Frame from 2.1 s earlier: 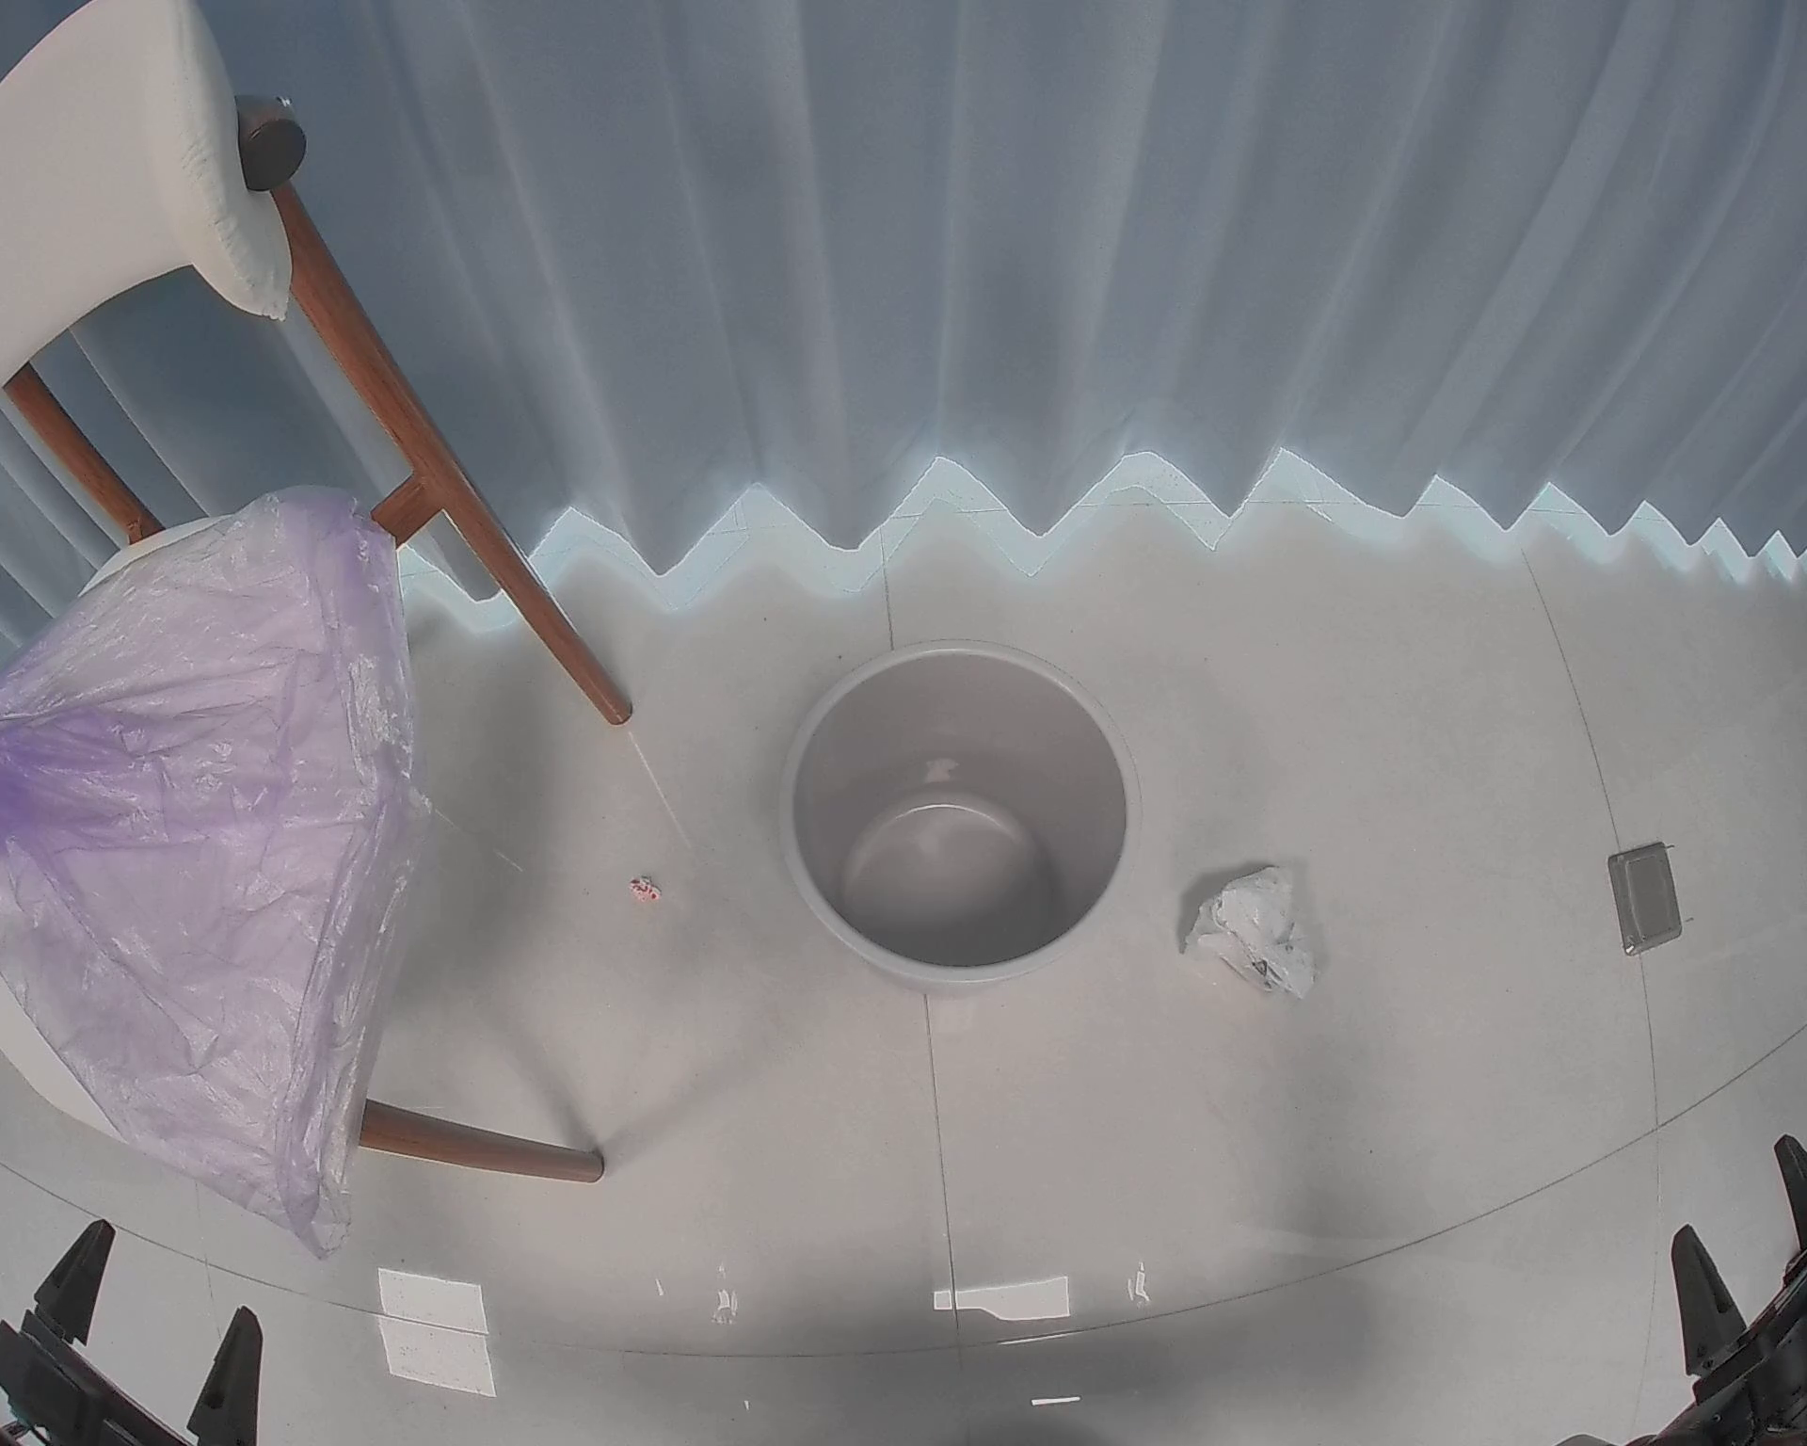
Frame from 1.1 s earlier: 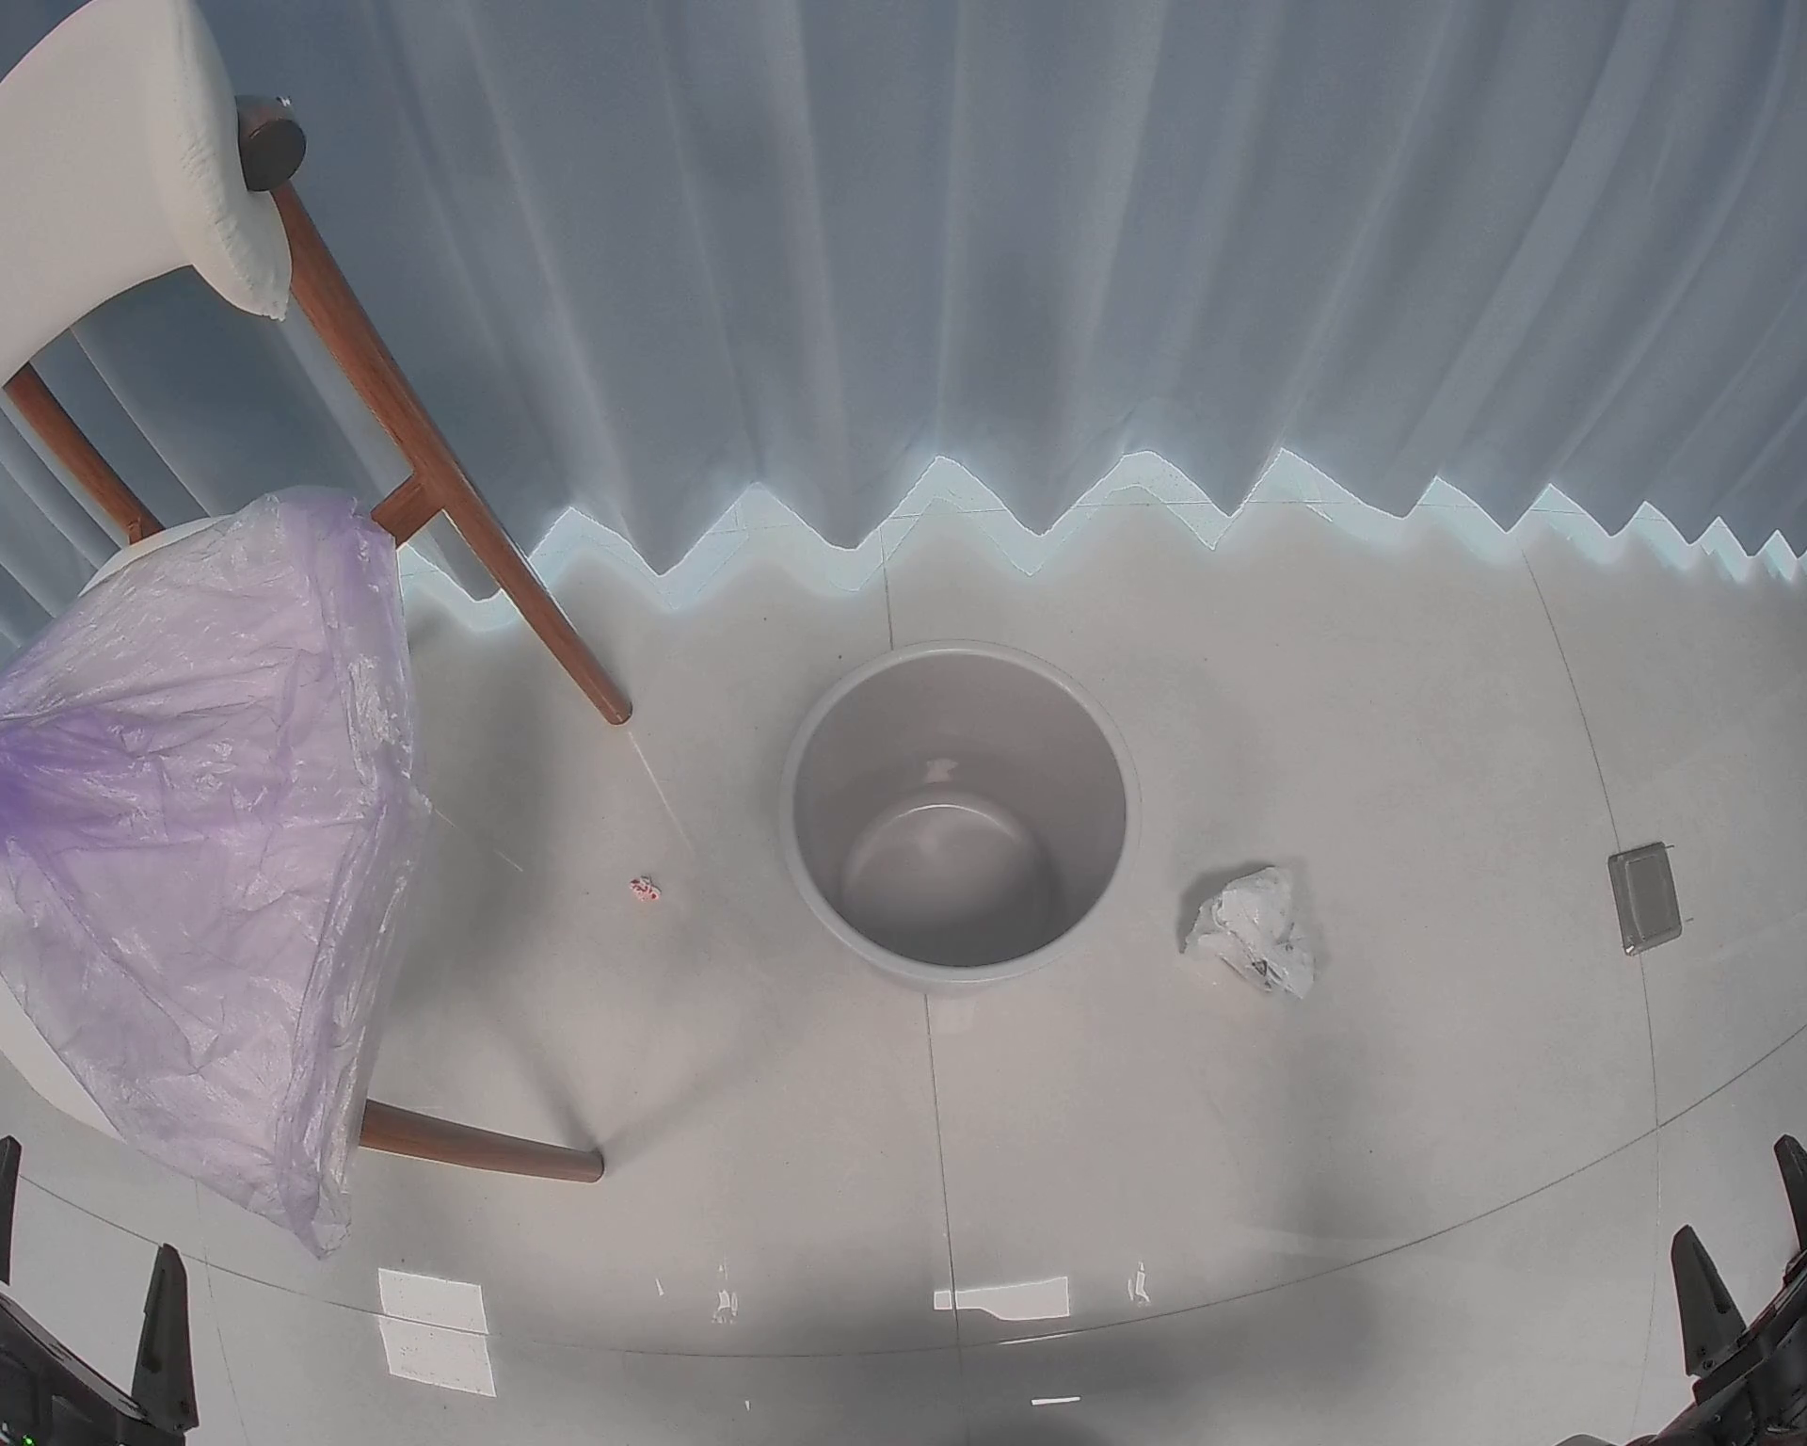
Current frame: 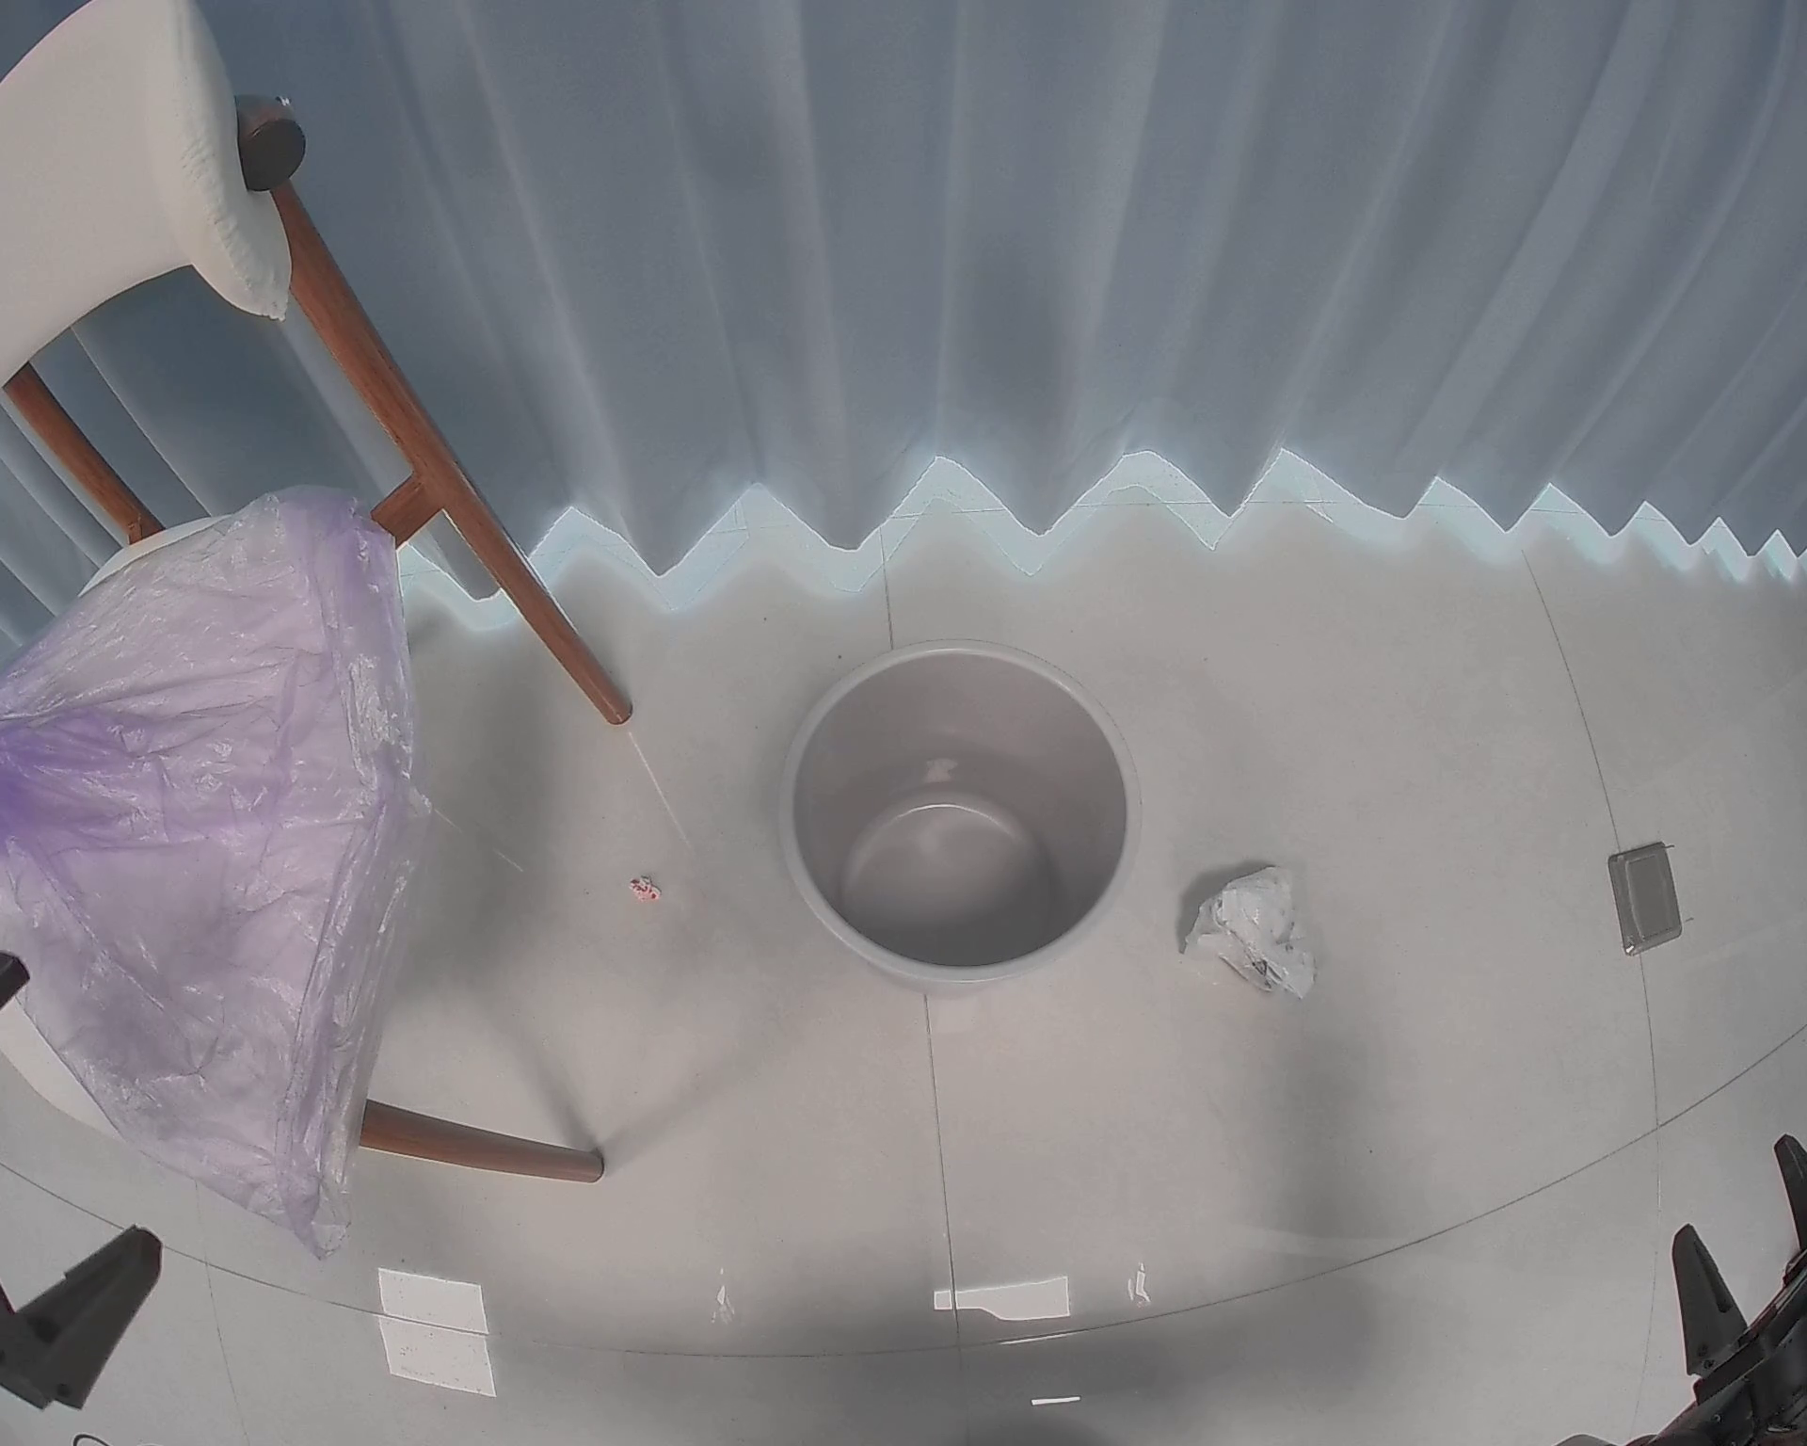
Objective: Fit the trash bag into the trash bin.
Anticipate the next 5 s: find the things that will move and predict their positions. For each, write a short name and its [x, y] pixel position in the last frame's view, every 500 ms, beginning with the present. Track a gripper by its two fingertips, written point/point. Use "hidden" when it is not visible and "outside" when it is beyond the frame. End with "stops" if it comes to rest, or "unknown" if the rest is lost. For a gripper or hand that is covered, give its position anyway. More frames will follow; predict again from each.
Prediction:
robot's left gripper: [21, 966]/[143, 1232] [153, 891]/[265, 1211] [239, 859]/[367, 1134] [237, 751]/[404, 963] [243, 853]/[418, 1025] [258, 939]/[422, 1093] [329, 918]/[488, 1062] [303, 879]/[456, 1018] [280, 862]/[432, 993] [357, 874]/[405, 921] [368, 859]/[375, 866]

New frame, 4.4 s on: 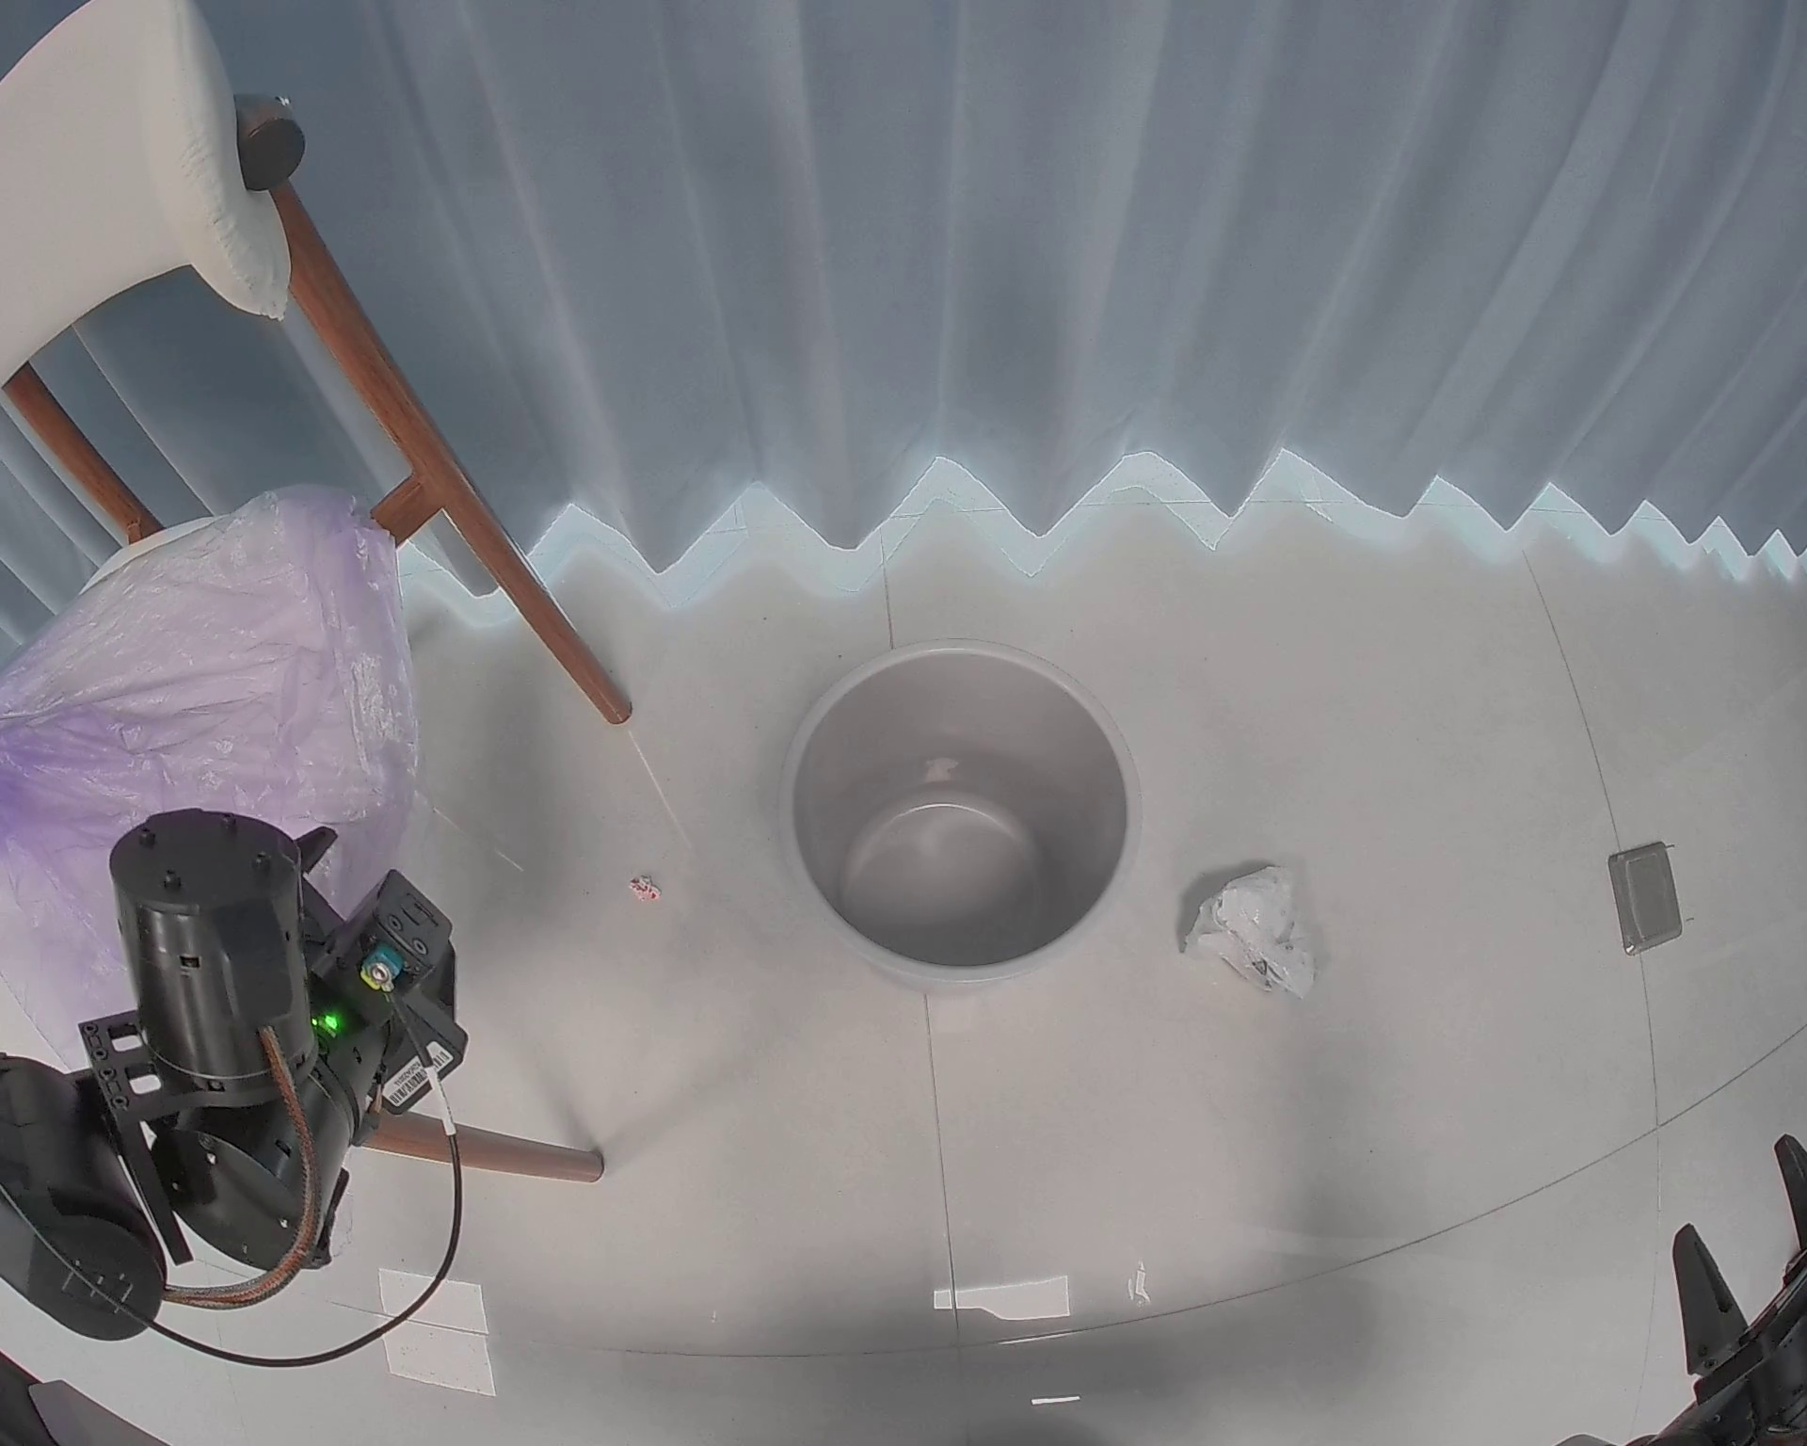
purple trash bag: [206, 842] [213, 840] [220, 838] [252, 834] [382, 825] [512, 815] [643, 804] [769, 787] [855, 762] [923, 717] [992, 673]
robot's left gripper: [336, 850]/[437, 950] [379, 872]/[386, 879] [345, 813]/[353, 820] [423, 813]/[431, 821] [574, 756]/[583, 764] [796, 722]/[805, 730] [949, 622]/[959, 626] [1073, 596]/[1083, 600] [1144, 578]/[1154, 581] [1197, 498]/[1207, 501] [1214, 502]/[1224, 505]

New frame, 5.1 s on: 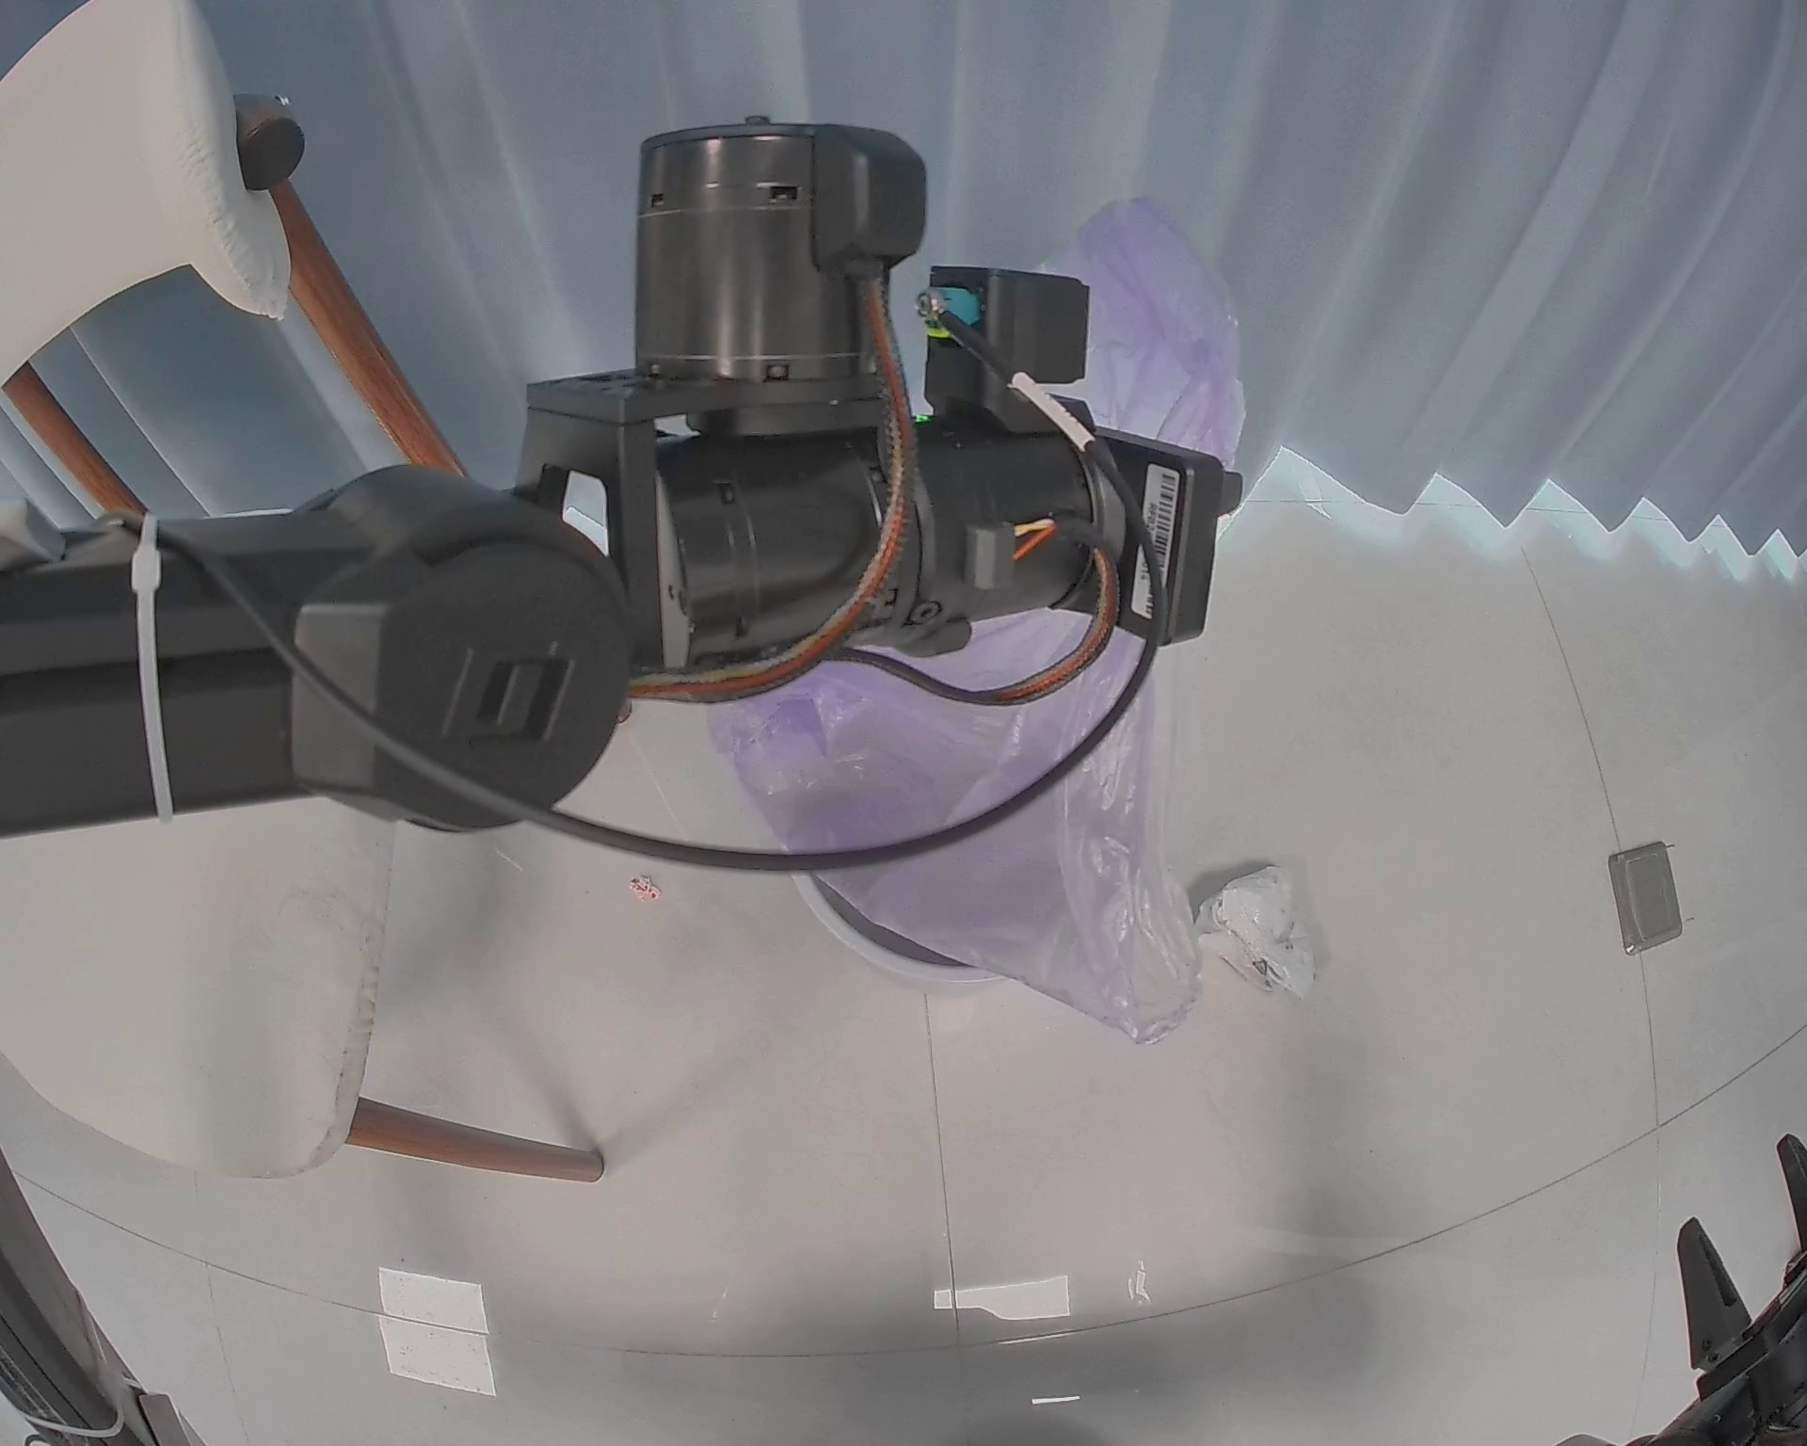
purple trash bag: [1005, 664] [1126, 684] [1073, 734] [1028, 757] [1026, 822] [981, 863] [919, 901] [889, 913] [898, 916] [917, 918] [981, 911]
white chair with wooden legs: [198, 672] [198, 672] [198, 672] [198, 709] [198, 812] [198, 830] stops
robot's left gripper: [1222, 490]/[1233, 493] [1366, 484]/[1378, 488] [1214, 629]/[1225, 633] [1103, 657]/[1113, 661] [1076, 748]/[1087, 752] [954, 850]/[964, 851] [820, 939]/[829, 945] [866, 893]/[875, 900] [884, 885]/[893, 891] [932, 964]/[941, 972] [1015, 1045]/[1023, 1053]
robot's right gripper: [1684, 1235]/[1774, 1154] [1684, 1235]/[1775, 1153] [1684, 1235]/[1774, 1154] [1684, 1235]/[1774, 1154] [1684, 1235]/[1774, 1154] [1684, 1235]/[1774, 1154] [1674, 1247]/[1771, 1154] [1748, 1177]/outside [1739, 850]/[1758, 853] [1356, 682]/[1435, 774] [1259, 823]/[1362, 886]

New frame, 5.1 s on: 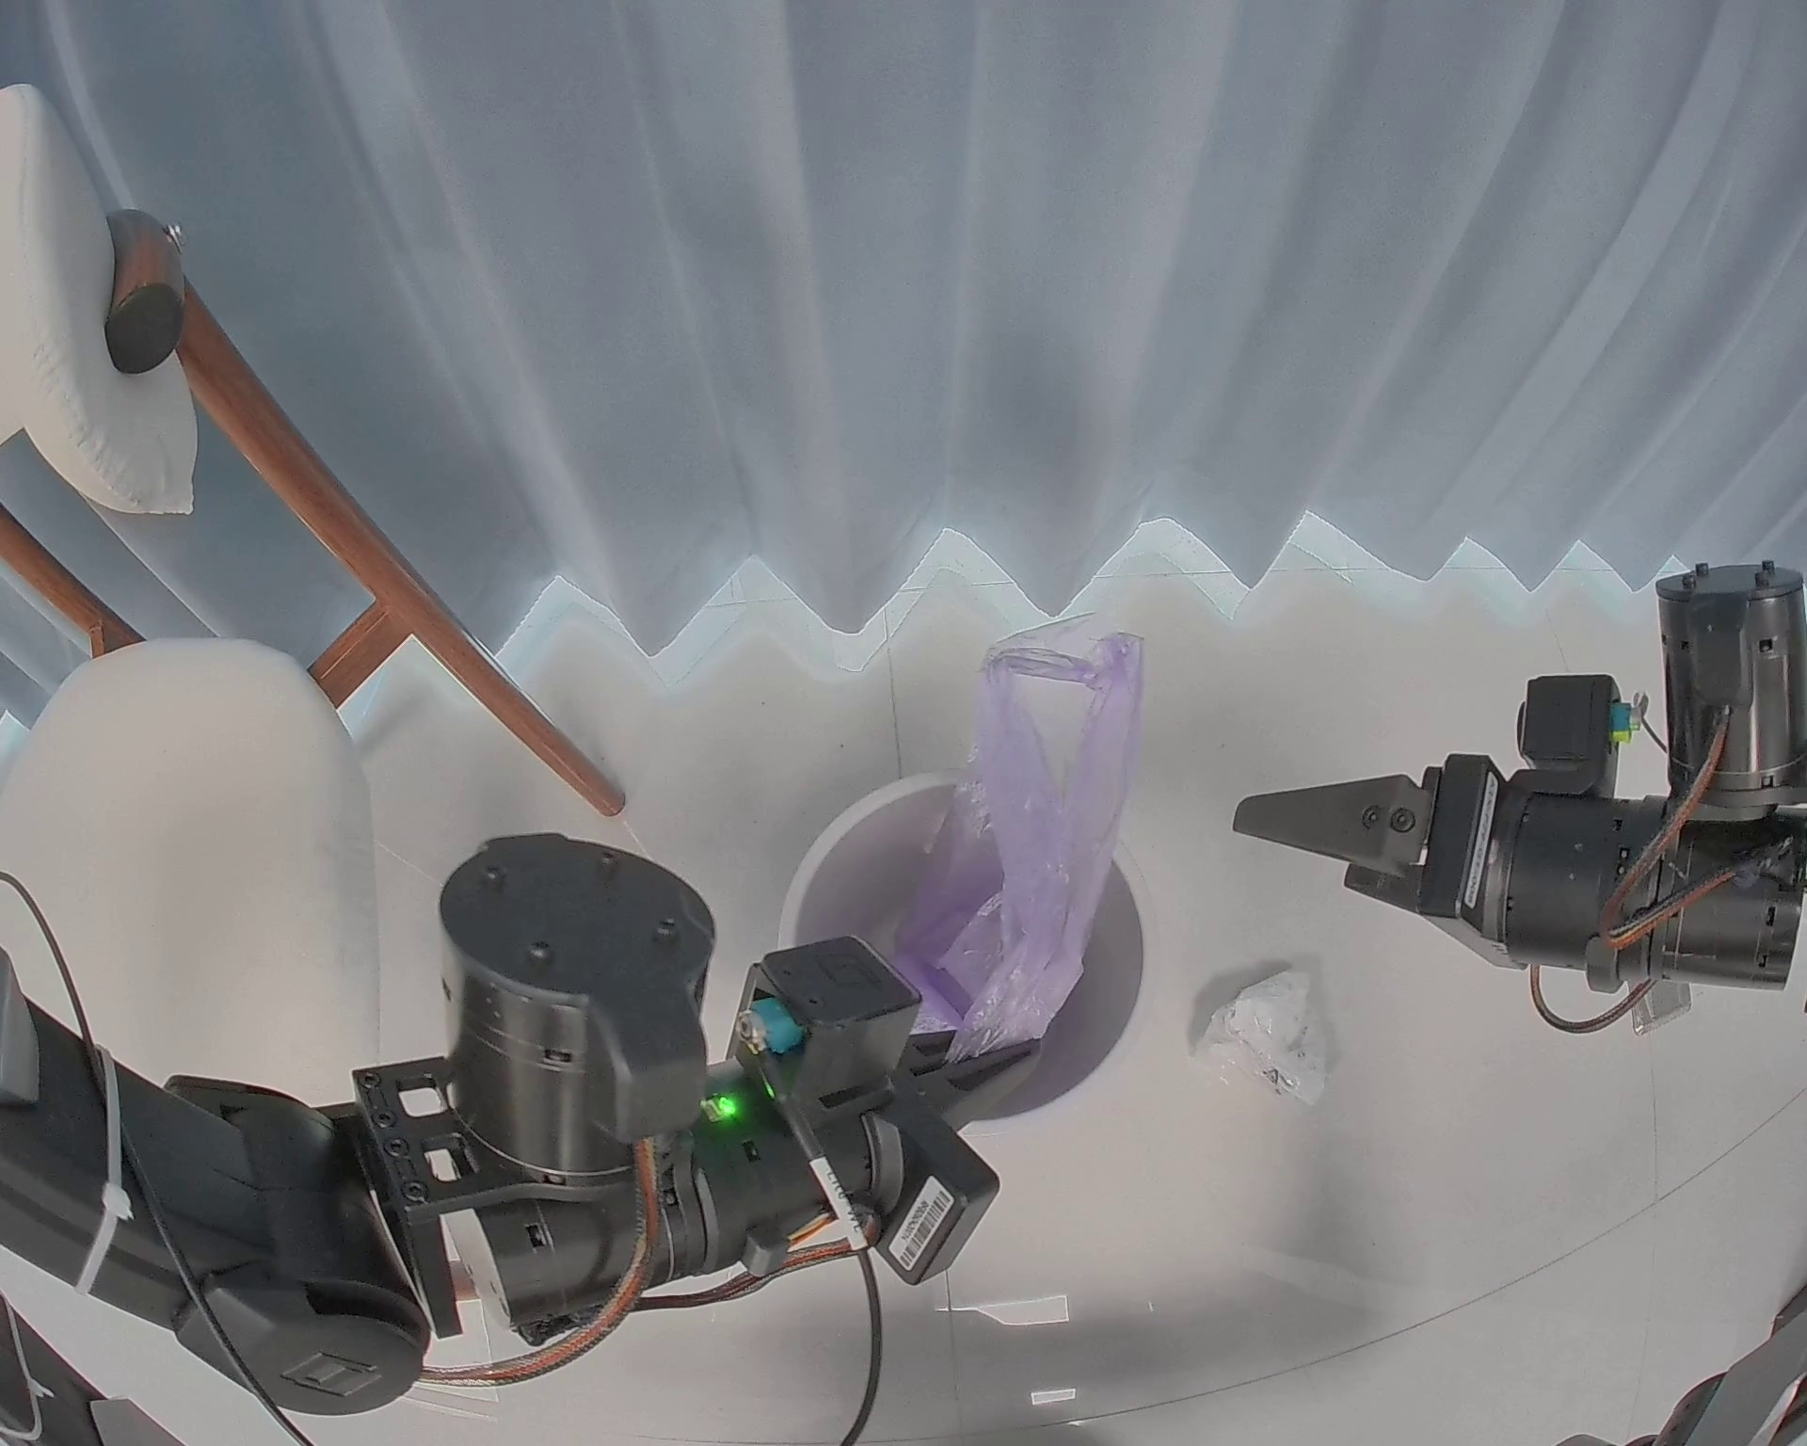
purple trash bag: [997, 909] [1025, 909] [1022, 909] [1025, 909] [1025, 918] [1022, 921] [1011, 912] [1014, 901] [1018, 915] [1025, 938] [1027, 935]
robot's left gripper: [1021, 1046]/[1029, 1054] [1018, 1047]/[1026, 1055] [1008, 1045]/[1017, 1053] [1003, 1037]/[1011, 1045] [909, 978]/[1079, 1101] [777, 960]/[954, 1063] [683, 968]/[853, 1062] [664, 958]/[828, 1044] [648, 927]/[814, 1006] [634, 903]/[802, 979] [634, 893]/[801, 964]
robot's right gripper: [1242, 834]/[1349, 894] [1150, 810]/[1271, 869] [1075, 800]/[1204, 857] [1098, 857]/[1140, 877] [1121, 869]/[1128, 873] [1133, 885]/[1140, 888] [1143, 878]/[1149, 882] [1153, 872]/[1160, 876] [1181, 947]/[1188, 949] [1192, 983]/[1199, 985] [1193, 981]/[1200, 982]

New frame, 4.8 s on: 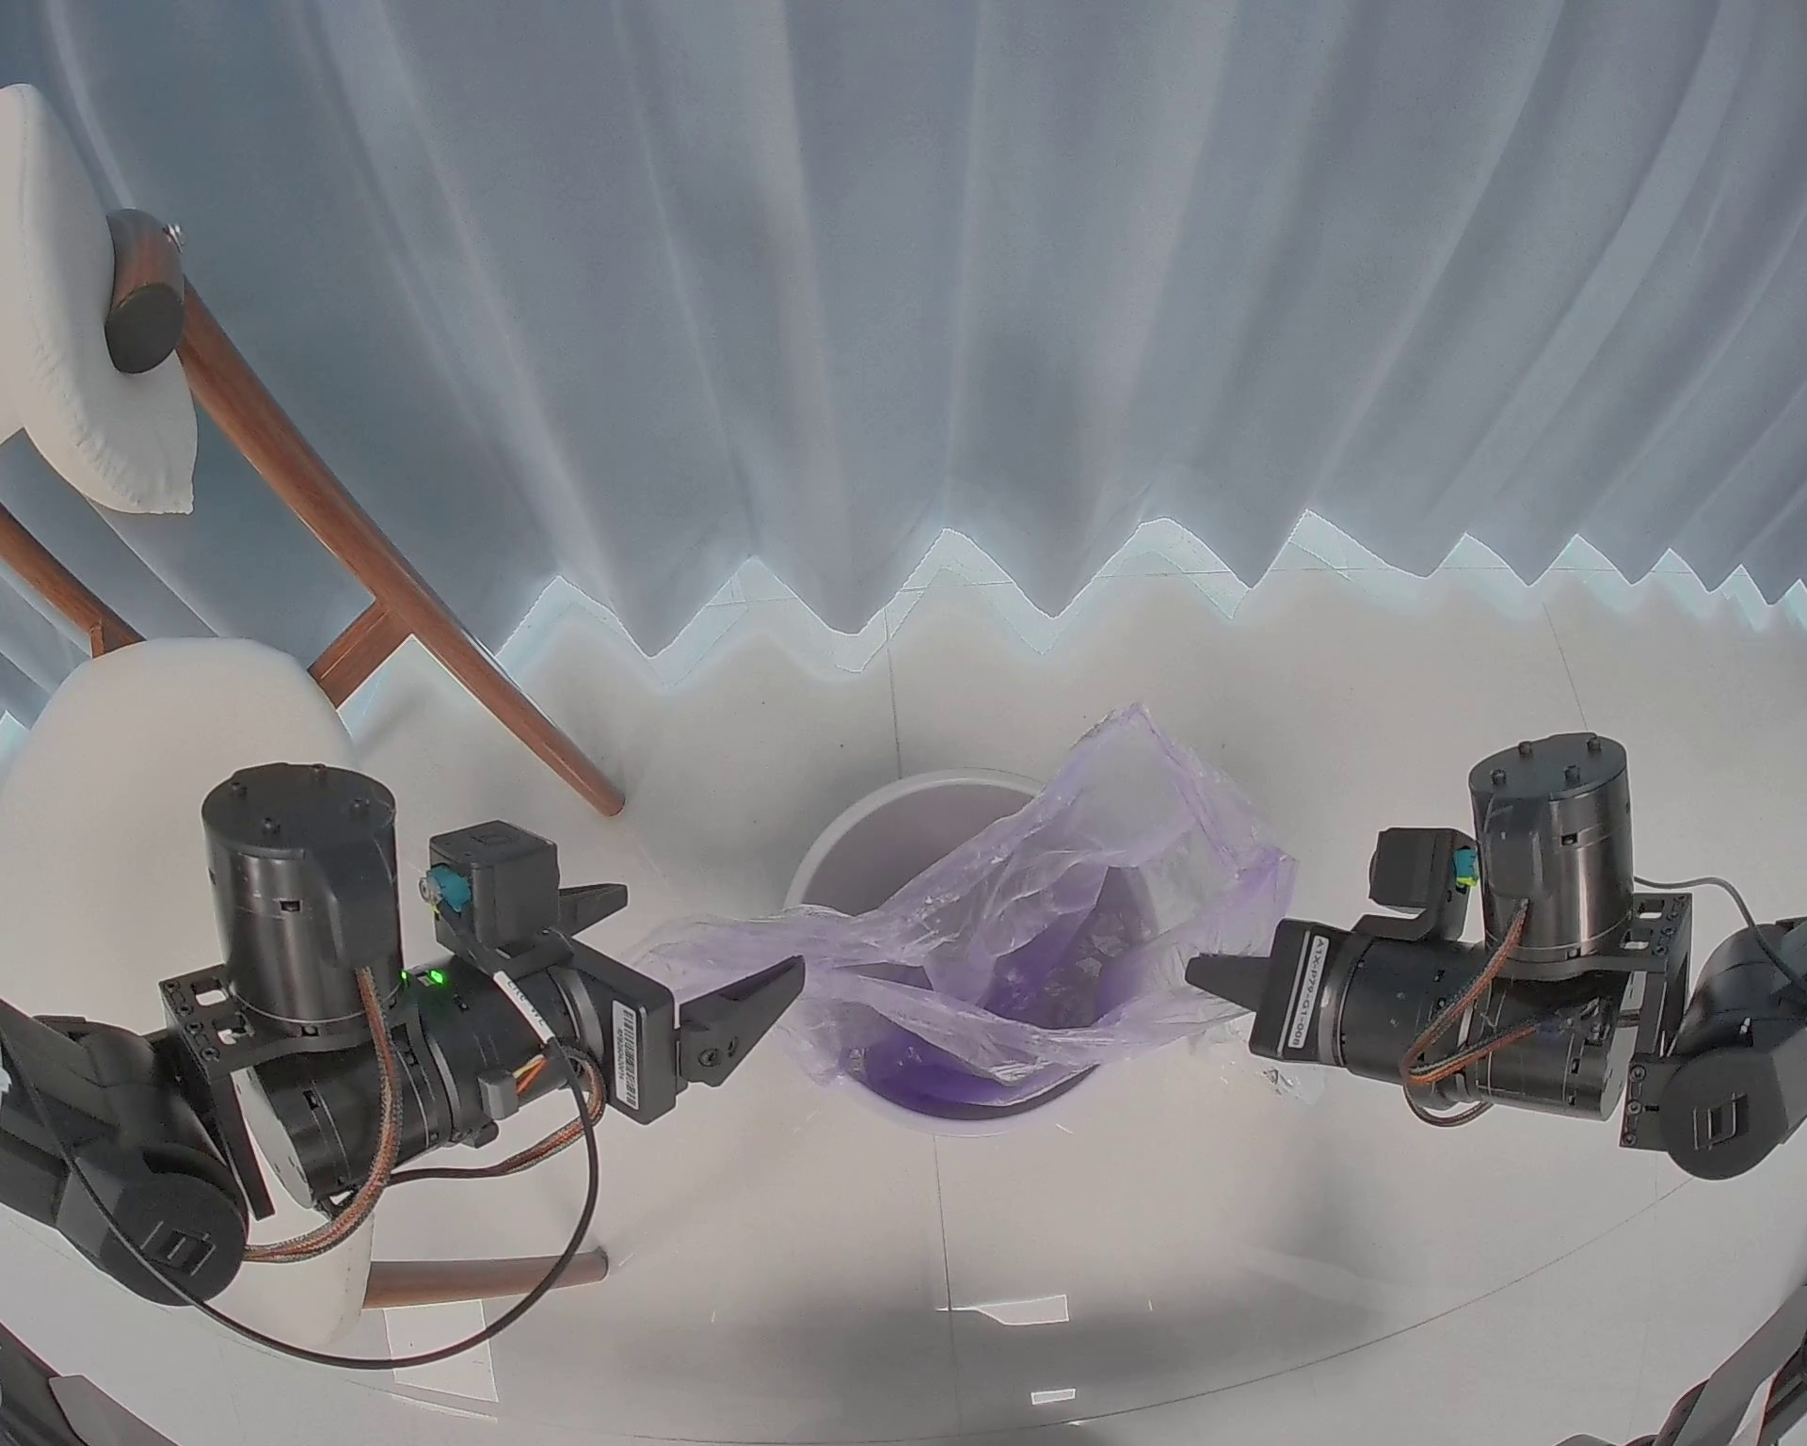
purple trash bag: [1025, 938] [1031, 932] [1036, 935] [1042, 919] [1044, 904] [1037, 914] [1027, 910] [1019, 907] [1028, 907] [1036, 915] [1019, 947]
robot's left gripper: [628, 901]/[794, 973] [655, 862]/[823, 927] [686, 901]/[847, 972] [745, 910]/[854, 958] [742, 887]/[750, 889] [707, 870]/[715, 871] [636, 979]/[644, 980] [590, 952]/[744, 1010] [654, 881]/[803, 929] [756, 909]/[784, 918] [730, 1007]/[737, 1010]
robot's right gripper: [1193, 983]/[1200, 984] [1196, 987]/[1203, 988] [1201, 985]/[1209, 986] [1218, 988]/[1225, 989] [1252, 1017]/[1259, 1015] [1271, 1059]/[1277, 1053] [1285, 1002]/[1288, 994] [1282, 999]/[1286, 991] [1288, 999]/[1292, 990] [1293, 1029]/[1296, 1021] [1303, 1076]/[1307, 1069]

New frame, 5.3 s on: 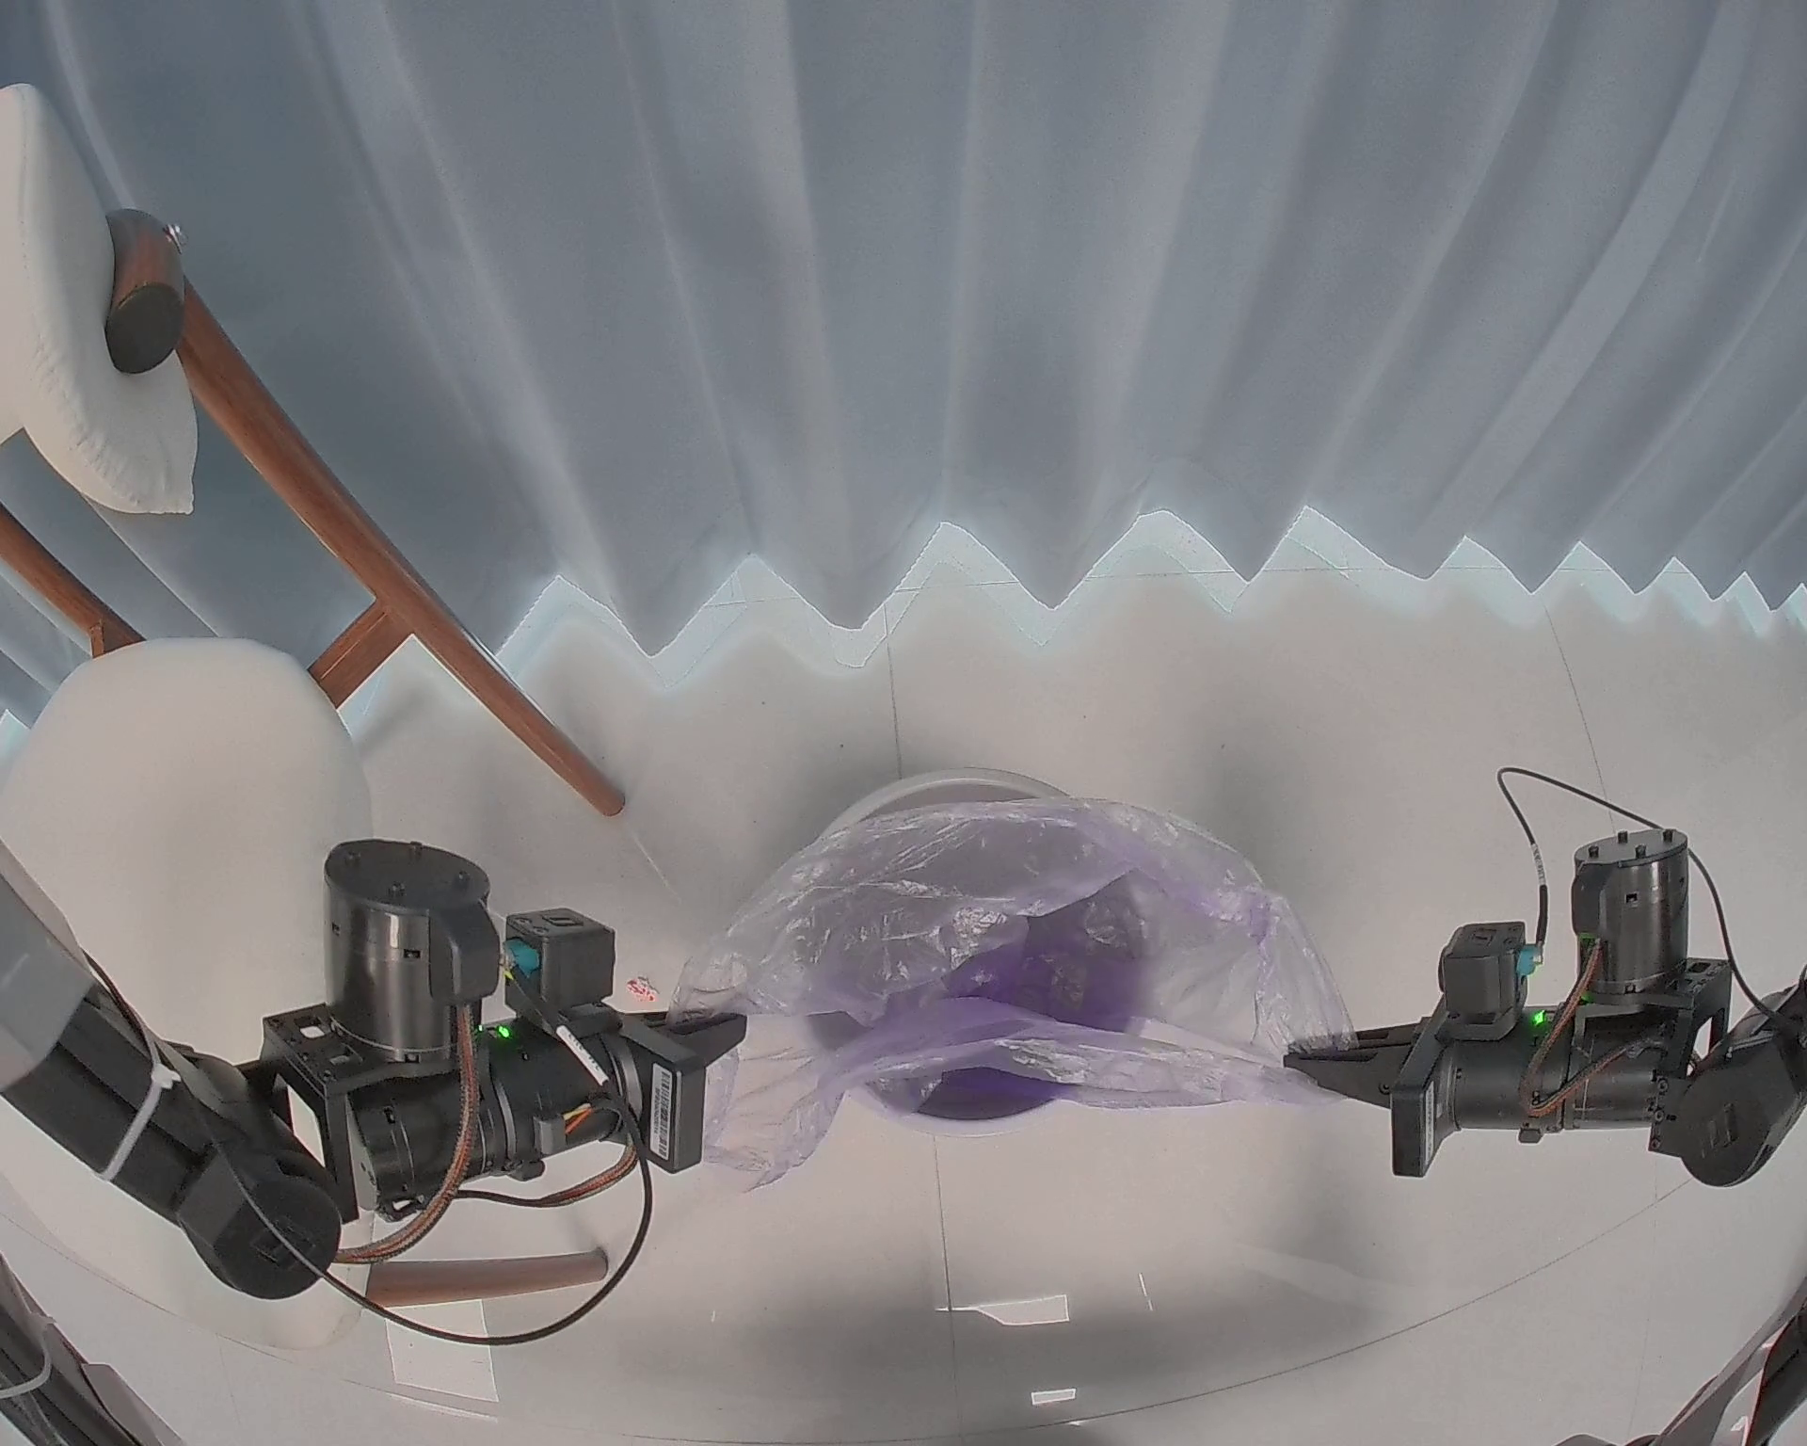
purple trash bag: [1008, 966] [1005, 1028] [1008, 1088] [1005, 1100] [998, 1079] [992, 1041] [985, 1003] [1004, 1014] [1007, 1025] [993, 1031] [980, 1036]
robot's left gripper: [734, 1026]/[741, 1029] [746, 1091]/[753, 1095] [743, 1146]/[749, 1150] [733, 1110]/[739, 1113] [731, 1070]/[737, 1073] [742, 979]/[749, 982] [733, 936]/[739, 939] [766, 918]/[782, 927] [702, 891]/[834, 961] [618, 925]/[753, 997] [577, 947]/[711, 1016]
robot's right gripper: [1290, 1075]/[1295, 1069] [1278, 1137]/[1283, 1132] [1268, 1155]/[1273, 1151] [1266, 1132]/[1272, 1128] [1257, 1086]/[1262, 1083] [1255, 962]/[1262, 960] [1213, 982]/[1301, 956] [1223, 1075]/[1328, 1020] [1192, 1128]/[1279, 1020] [1127, 1151]/[1214, 1035] [1053, 1114]/[1145, 999]

